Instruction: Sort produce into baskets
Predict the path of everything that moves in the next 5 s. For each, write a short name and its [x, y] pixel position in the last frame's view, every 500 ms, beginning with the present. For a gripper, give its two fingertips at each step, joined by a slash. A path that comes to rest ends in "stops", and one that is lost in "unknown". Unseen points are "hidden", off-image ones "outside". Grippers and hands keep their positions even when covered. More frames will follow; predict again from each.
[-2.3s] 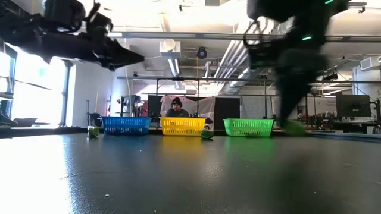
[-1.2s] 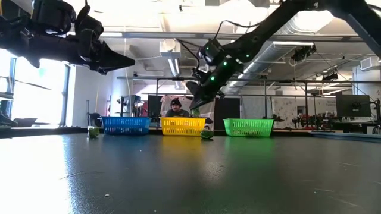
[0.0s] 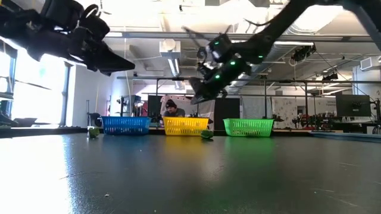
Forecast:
dark green vegetable: hidden hidden hidden hidden [24, 86] [59, 88] [104, 98] [150, 108] [177, 114] hidden hidden
left gripper: [135, 67]/[135, 65] outside outside outside [44, 92]/[42, 86] [71, 93]/[71, 88] [110, 103]/[112, 97] [148, 112]/[153, 107] [171, 111]/[176, 107] [171, 95]/[173, 93] [160, 69]/[161, 66]
right gripper: [190, 104]/[193, 102] [208, 98]/[211, 96] [223, 93]/[224, 91] [223, 93]/[225, 91] [223, 94]/[225, 91] [224, 95]/[226, 92] [224, 96]/[226, 93] [225, 96]/[227, 94] [223, 97]/[225, 95] [218, 99]/[220, 97] [206, 126]/[212, 125]

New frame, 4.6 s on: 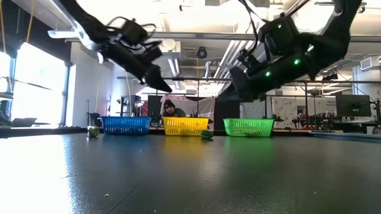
green vegetable piece: [207, 134] [207, 134] [209, 133] [203, 125] [197, 118] hidden hidden hidden hidden hidden hidden
left gripper: [171, 92]/[172, 90] [157, 63]/[158, 60] [138, 49]/[137, 45] [135, 48]/[133, 44] [131, 48]/[129, 44] [130, 48]/[128, 43] [131, 51]/[129, 46] [131, 56]/[130, 52] [131, 60]/[130, 56] [131, 61]/[130, 58] [123, 86]/[124, 84]
right gripper: [217, 99]/[219, 97] [203, 133]/[211, 132] [205, 135]/[212, 134] [198, 126]/[206, 125] [191, 118]/[200, 116] [190, 116]/[199, 116] [191, 116]/[199, 116] [177, 108]/[182, 108] [177, 115]/[180, 115] [172, 110]/[175, 110] [177, 106]/[179, 105]

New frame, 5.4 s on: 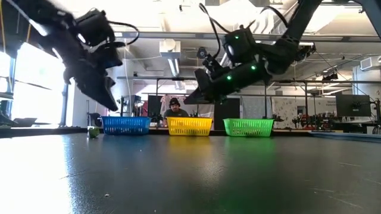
green vegetable piece: [93, 133] [93, 133] [93, 133] [92, 132] [98, 131] [98, 132] [98, 132] [103, 130] [119, 124] [174, 108] [179, 115]
left gripper: [115, 111]/[118, 109] [91, 117]/[100, 114] [83, 132]/[98, 128] [86, 138]/[90, 137] [92, 134]/[96, 131] [97, 130]/[102, 128] [90, 133]/[102, 132] [96, 133]/[105, 132] [115, 128]/[121, 126] [173, 110]/[178, 107] [177, 114]/[184, 114]
right gripper: [183, 103]/[185, 101] [186, 104]/[188, 102] [187, 105]/[189, 103] [187, 105]/[189, 103] [187, 105]/[189, 103] [187, 105]/[189, 103] [187, 105]/[189, 103] [188, 107]/[189, 104] stops

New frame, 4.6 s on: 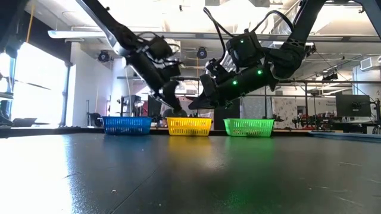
left gripper: [176, 112]/[182, 109] [177, 114]/[185, 115] [183, 112]/[188, 111] [170, 93]/[172, 91] [154, 79]/[155, 76] [134, 72]/[135, 69] [114, 65]/[114, 62] [104, 56]/[104, 53] [104, 59]/[104, 56] [104, 61]/[104, 59] [103, 70]/[103, 68]
right gripper: [188, 108]/[190, 106] [189, 109]/[190, 107] [190, 110]/[192, 108] [220, 106]/[222, 103] [244, 100]/[246, 97] [258, 93]/[260, 90] [271, 86]/[273, 83] [281, 71]/[283, 69] [287, 70]/[289, 67] [293, 68]/[295, 66] [293, 70]/[294, 67]

